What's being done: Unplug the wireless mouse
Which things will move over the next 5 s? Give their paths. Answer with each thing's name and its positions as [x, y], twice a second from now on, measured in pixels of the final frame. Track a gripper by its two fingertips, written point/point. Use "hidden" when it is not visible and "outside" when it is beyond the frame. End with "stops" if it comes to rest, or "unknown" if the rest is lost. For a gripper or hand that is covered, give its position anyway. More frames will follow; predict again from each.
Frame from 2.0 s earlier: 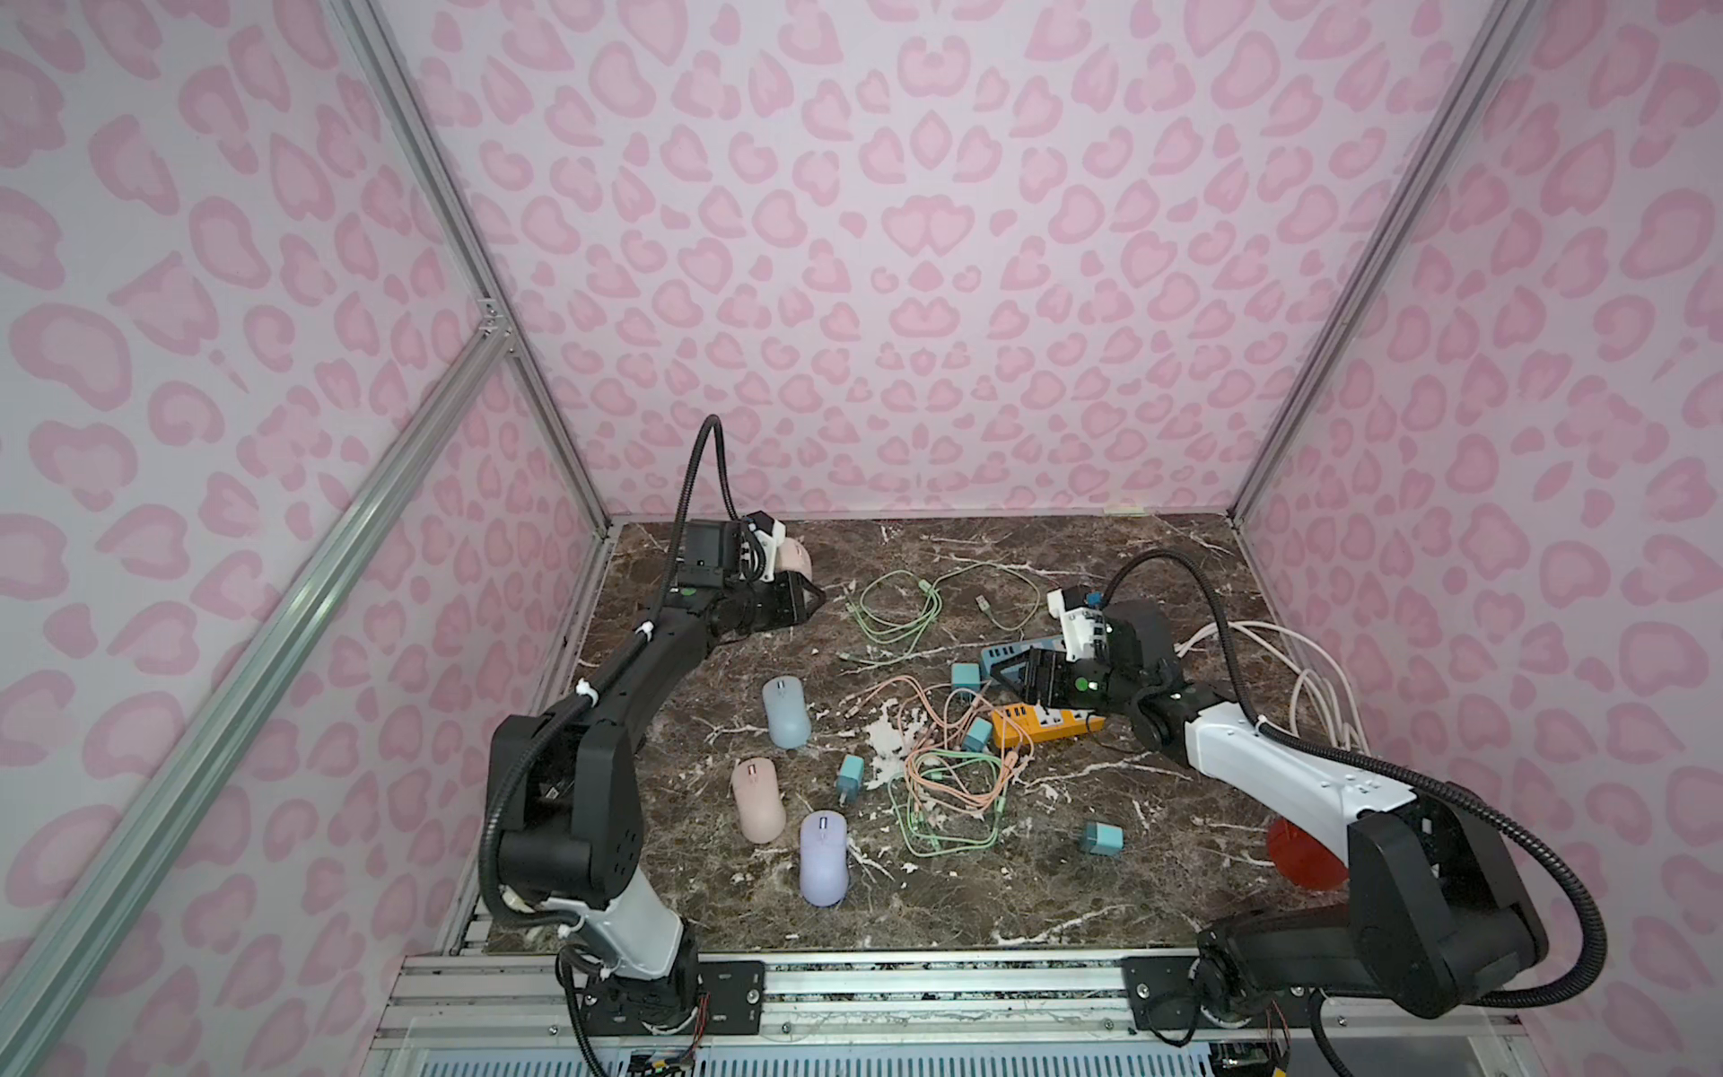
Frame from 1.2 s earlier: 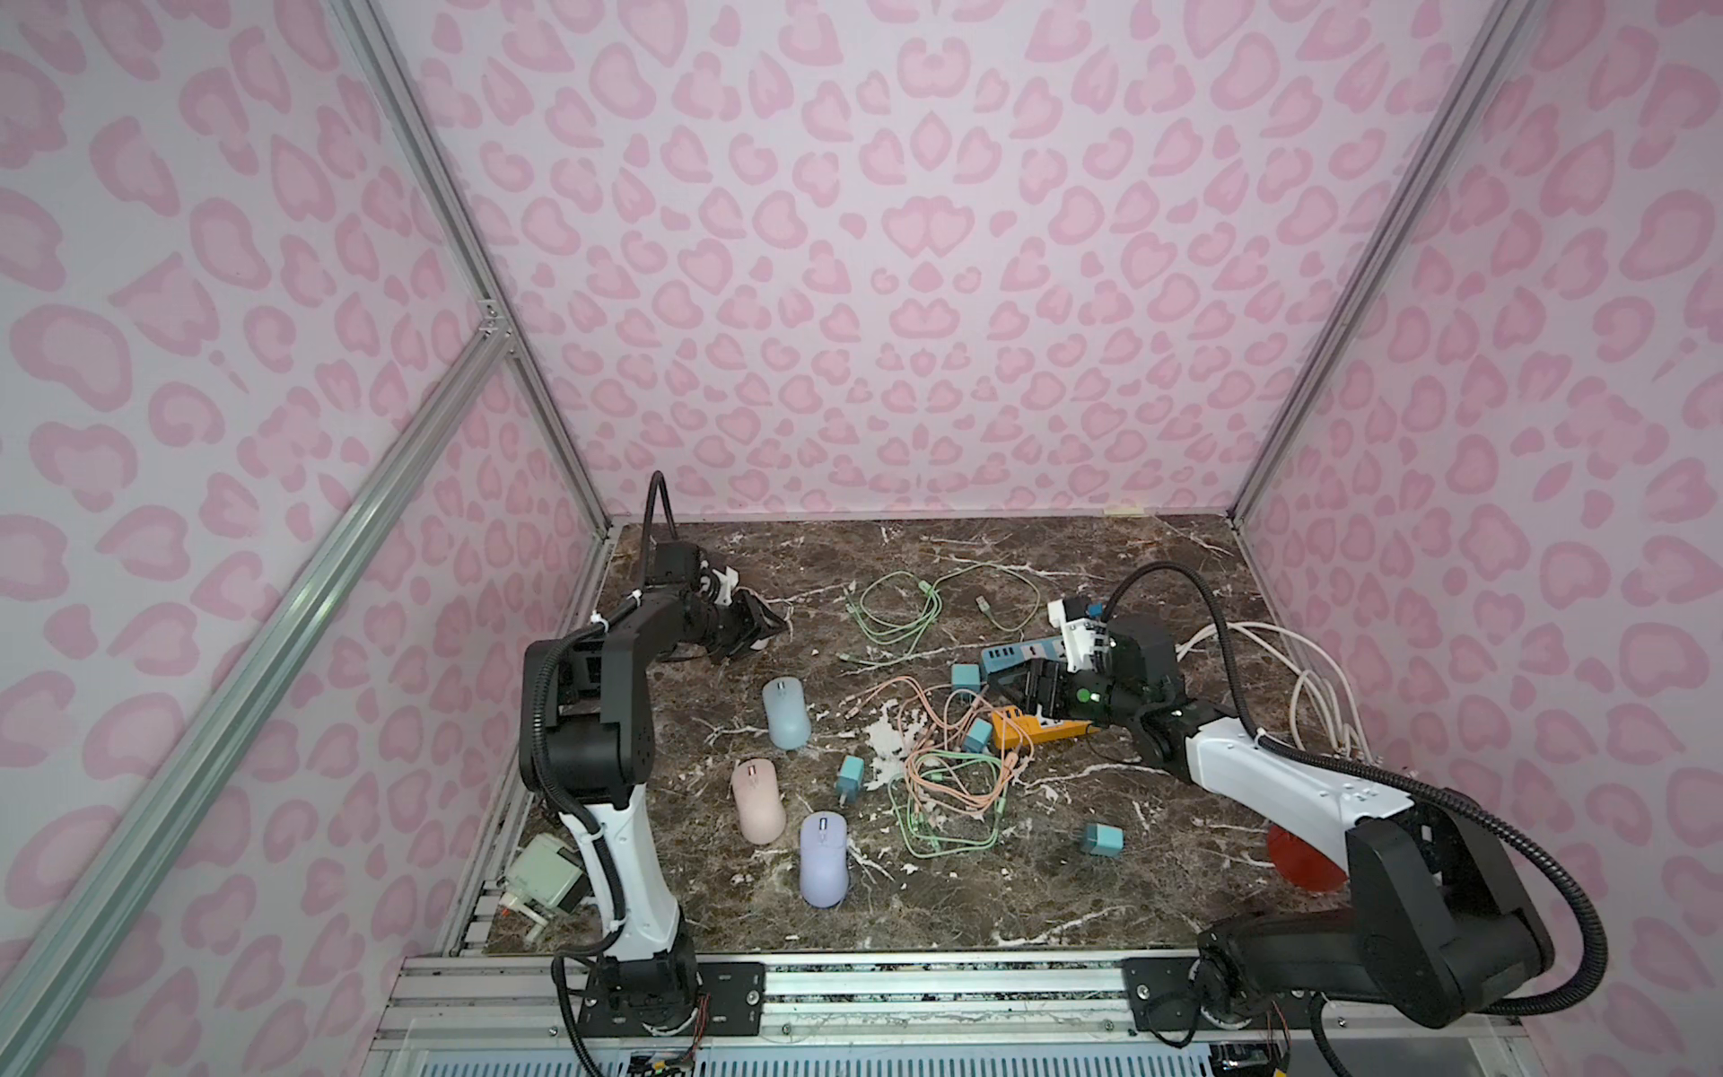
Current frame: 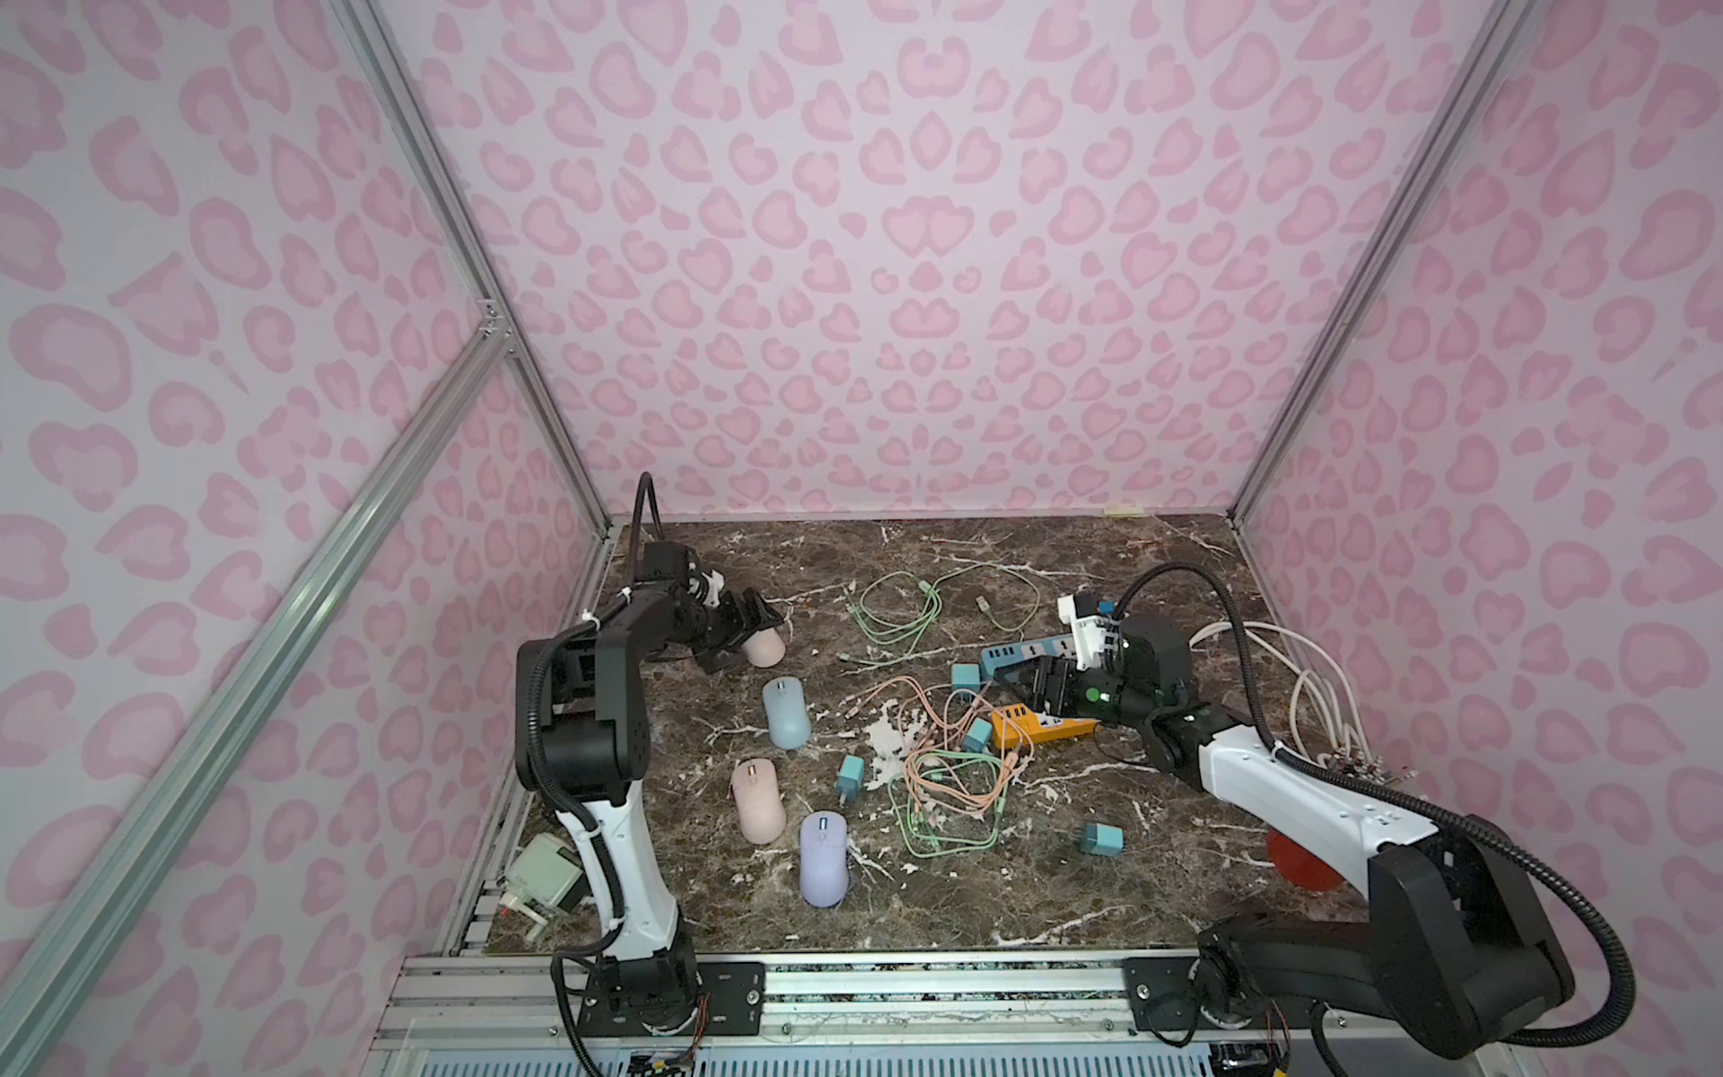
robot's left gripper: [745, 653]/[782, 620] [742, 605]/[782, 579] [792, 563]/[828, 560] [812, 511]/[816, 514] [792, 498]/[792, 506] [767, 471]/[761, 494] [760, 463]/[752, 487] [762, 482]/[761, 506] [752, 542]/[802, 536] [830, 576]/[876, 571] [855, 588]/[892, 579]
robot's right gripper: [997, 673]/[1020, 676] [991, 673]/[1015, 677] [929, 662]/[953, 664] [914, 657]/[939, 658] [914, 657]/[940, 657] [912, 662]/[938, 663] [908, 661]/[934, 662] [915, 665]/[943, 664] [948, 676]/[981, 670] [1000, 714]/[1037, 711] [1047, 697]/[1054, 697]

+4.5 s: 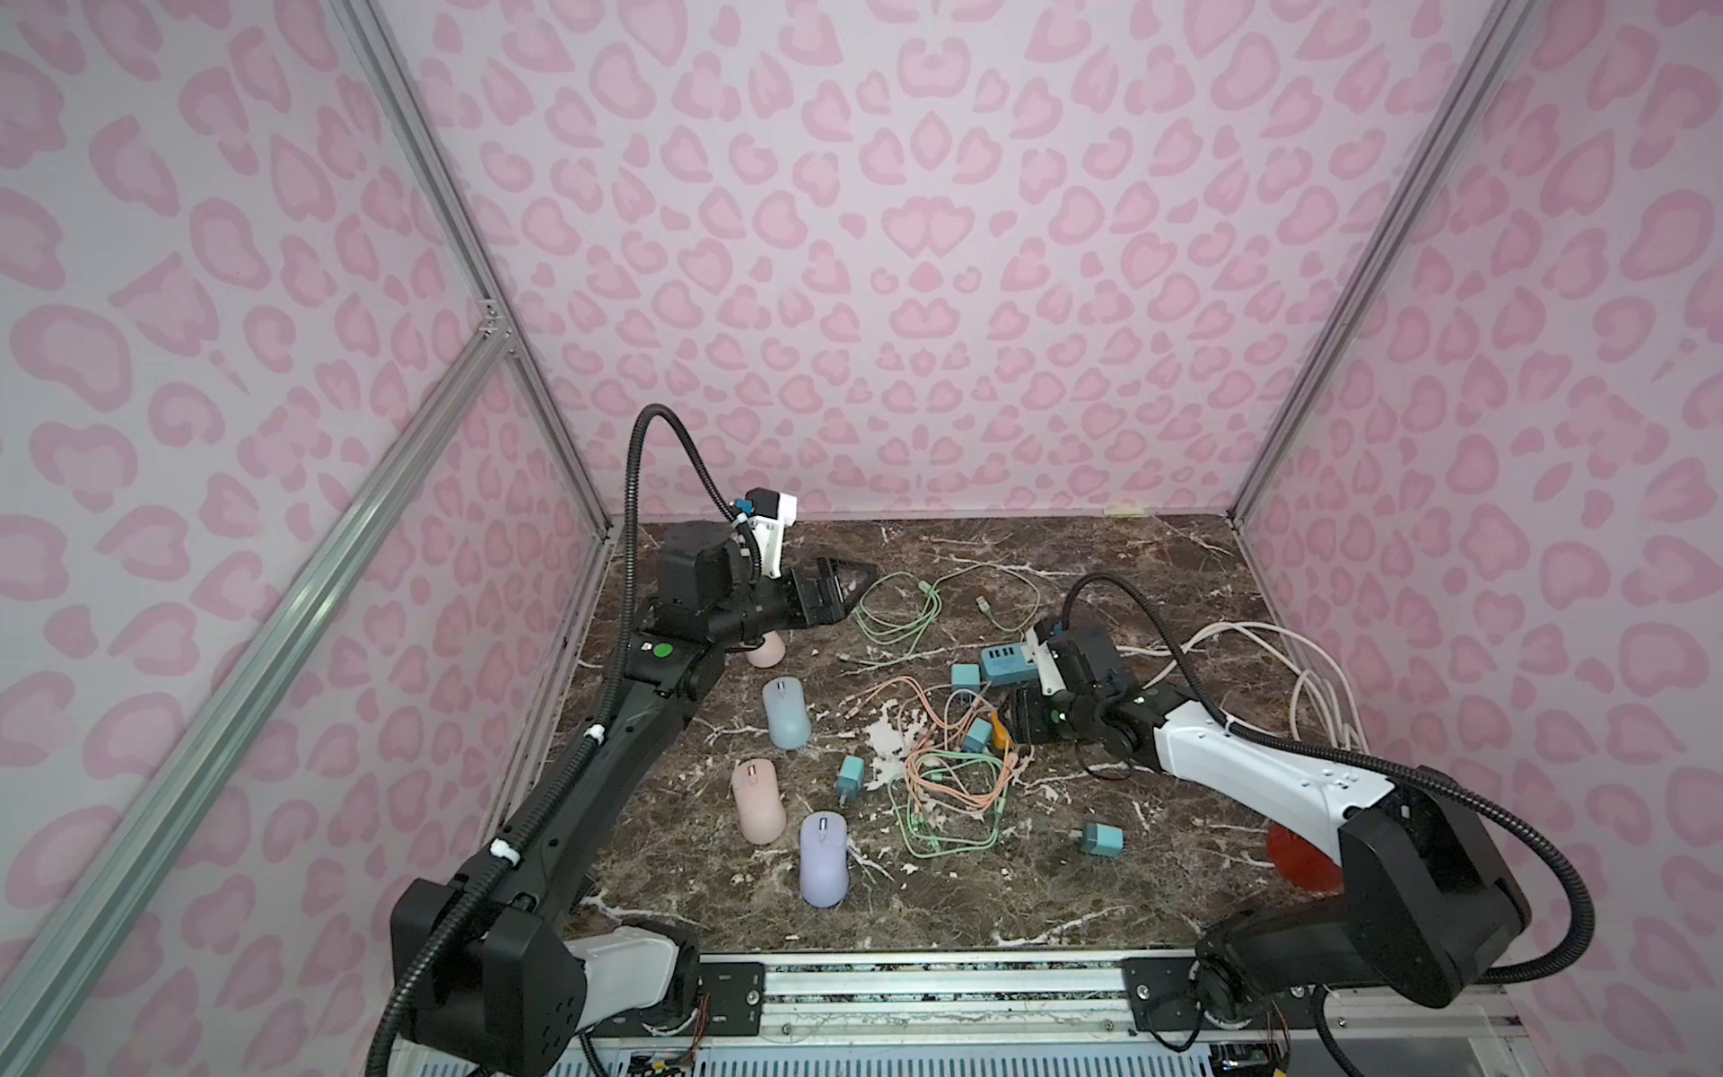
orange power strip: [1047, 719] [1047, 719] [1047, 719] [1047, 719] [1086, 715] [1104, 716] stops
blue power strip: [1031, 657] [1031, 657] [1031, 657] [1031, 657] [1031, 657] [1031, 658] [1032, 660] [1036, 662] [1047, 659] [1061, 656] [1068, 652]
robot's right gripper: [1000, 714]/[1037, 711] [1047, 697]/[1054, 697] [1029, 706]/[1044, 704] [1024, 706]/[1038, 703] [1064, 702]/[1080, 701] [1072, 681]/[1093, 682] [995, 631]/[1013, 629] [995, 651]/[1012, 647] [1022, 645]/[1039, 642] [1042, 651]/[1066, 648] [1012, 675]/[1039, 670]

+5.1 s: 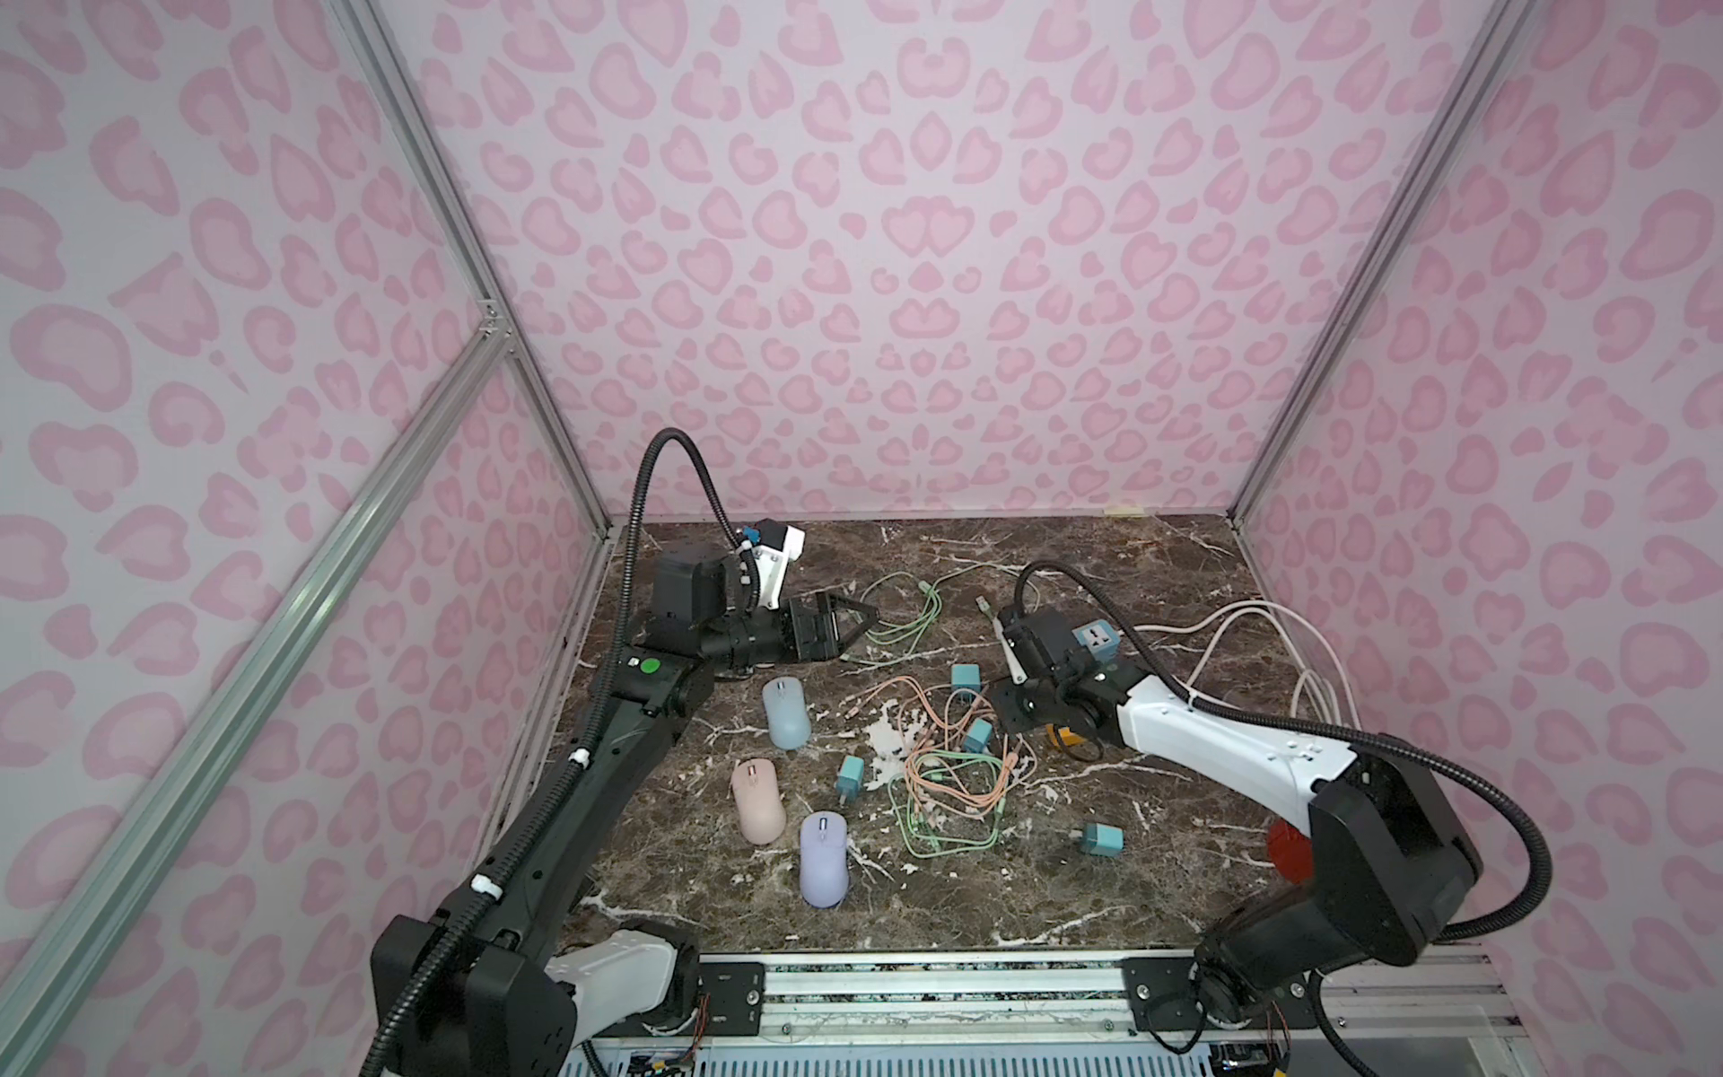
robot's left gripper: [833, 618]/[877, 615] [873, 724]/[921, 720] [934, 740]/[979, 743] [954, 734]/[996, 737] [976, 713]/[1014, 714] [965, 762]/[1012, 783] [968, 782]/[1018, 809] [966, 761]/[1015, 792] [945, 729]/[996, 763] [816, 740]/[882, 762] [758, 764]/[827, 778]
robot's right gripper: [994, 700]/[1027, 691] [998, 781]/[1024, 773] [1005, 765]/[1033, 760] [1055, 732]/[1083, 731] [1073, 745]/[1101, 745] [1074, 759]/[1103, 760] [1072, 757]/[1100, 758] [1072, 757]/[1100, 758] [1073, 756]/[1101, 757] [1041, 771]/[1068, 769] [1081, 777]/[1131, 794]

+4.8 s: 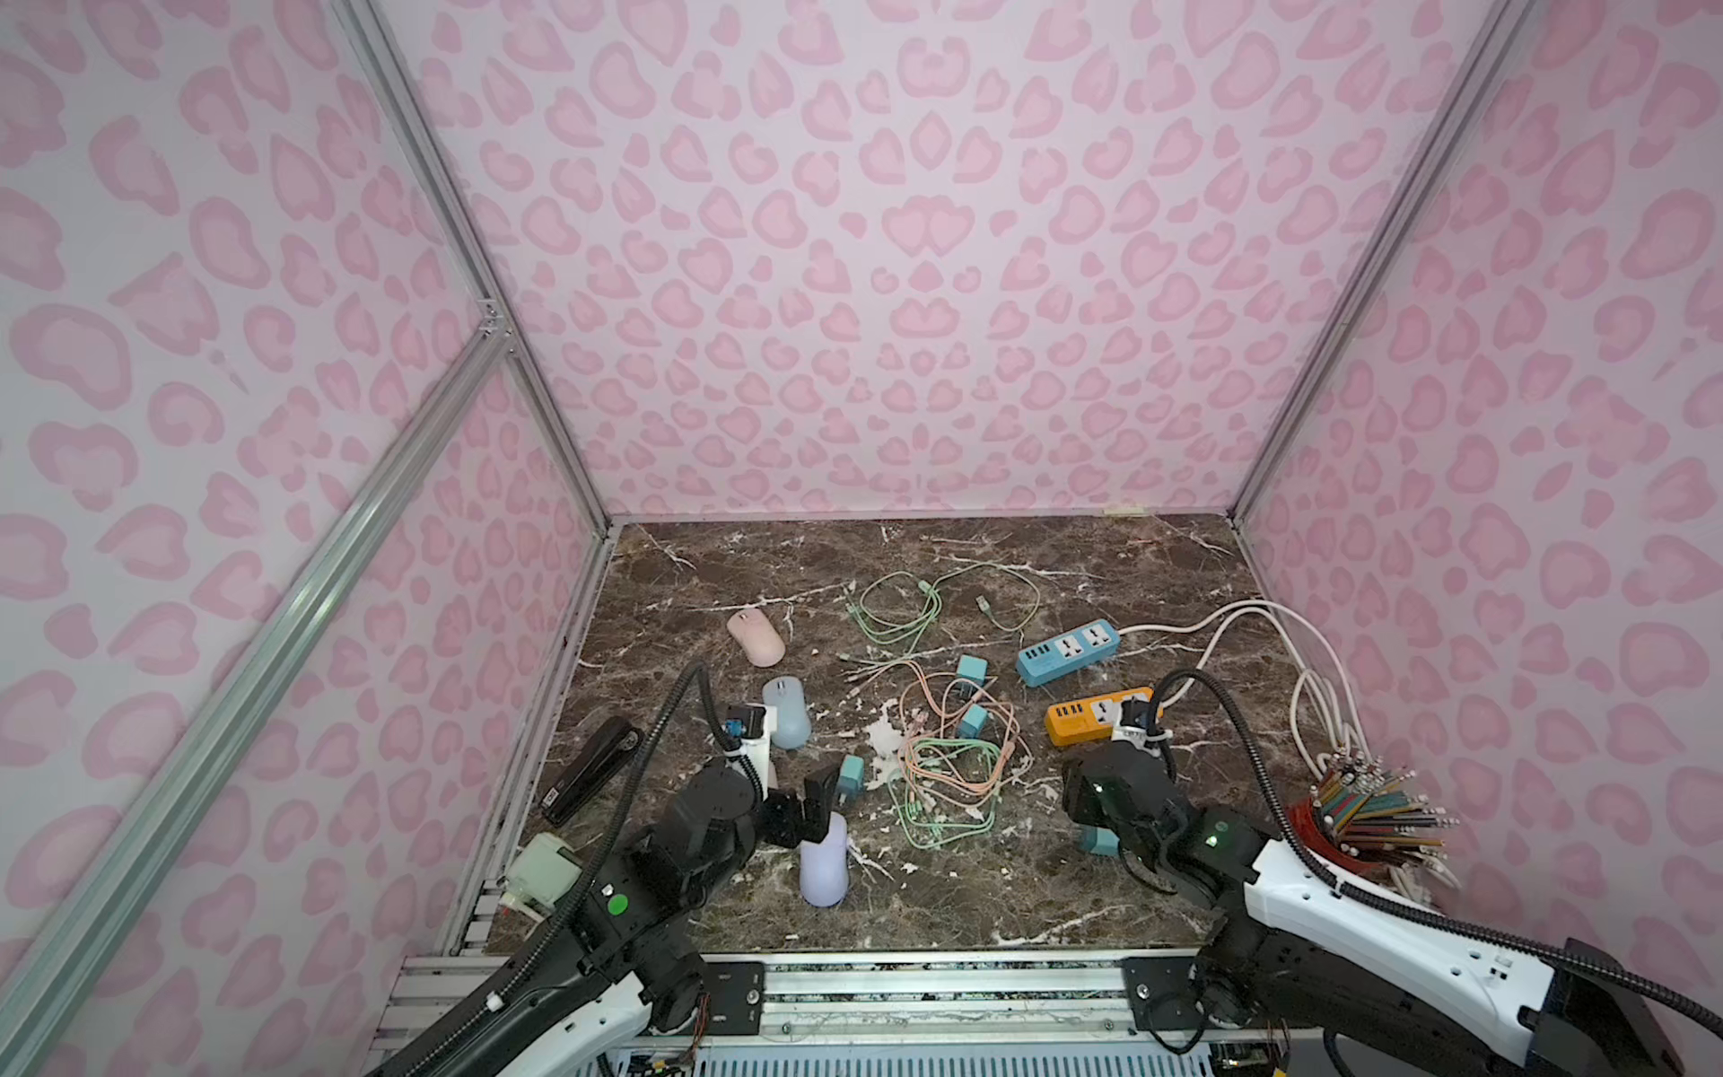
teal USB charger: [1101, 840] hidden hidden hidden [1072, 827] [1060, 816] stops
robot's left gripper: [768, 754]/[837, 768] [752, 769]/[820, 783] [759, 768]/[827, 784] [760, 763]/[828, 779] [765, 759]/[834, 774] [766, 756]/[834, 771] [764, 755]/[832, 771] [765, 757]/[833, 774] [742, 725]/[816, 731] [715, 670]/[794, 671] [668, 684]/[744, 676]
robot's right gripper: [1065, 766]/[1103, 774] [1083, 801]/[1138, 826] [1058, 803]/[1097, 828] [1071, 774]/[1102, 796] [1092, 847]/[1097, 850] [1081, 853]/[1081, 853] [1064, 800]/[1065, 800] [1066, 792]/[1082, 798] [1068, 675]/[1128, 683] [1134, 655]/[1213, 666] [1177, 672]/[1253, 694]

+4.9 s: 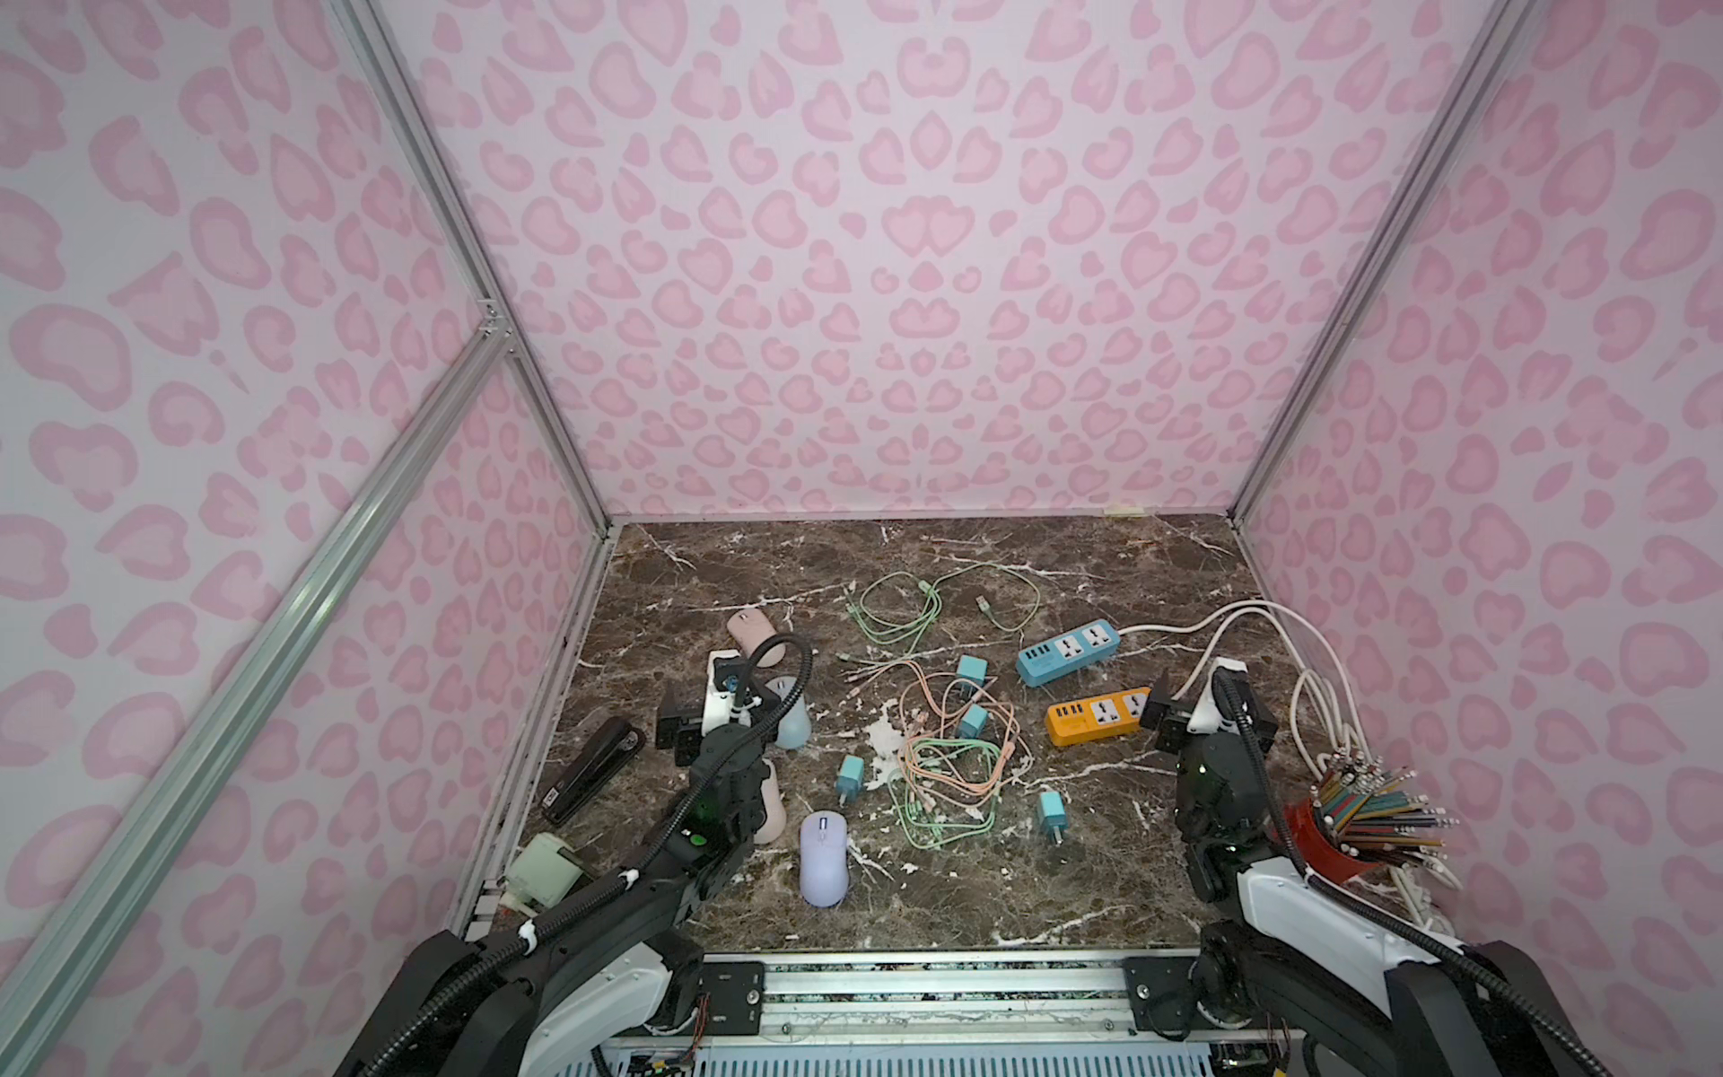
robot's left gripper: [672, 683]/[748, 676] [662, 684]/[736, 675] [650, 698]/[722, 684] [673, 637]/[741, 630] [655, 683]/[724, 673] [666, 676]/[736, 668] [674, 648]/[741, 648] [707, 677]/[769, 688] [696, 656]/[759, 662] stops
robot's right gripper: [1168, 673]/[1246, 691] [1173, 668]/[1247, 692] [1163, 657]/[1237, 676] [1158, 658]/[1232, 674] [1158, 658]/[1232, 675] [1158, 658]/[1232, 675] [1156, 655]/[1230, 669] [1124, 666]/[1193, 662] [1132, 649]/[1199, 650] stops

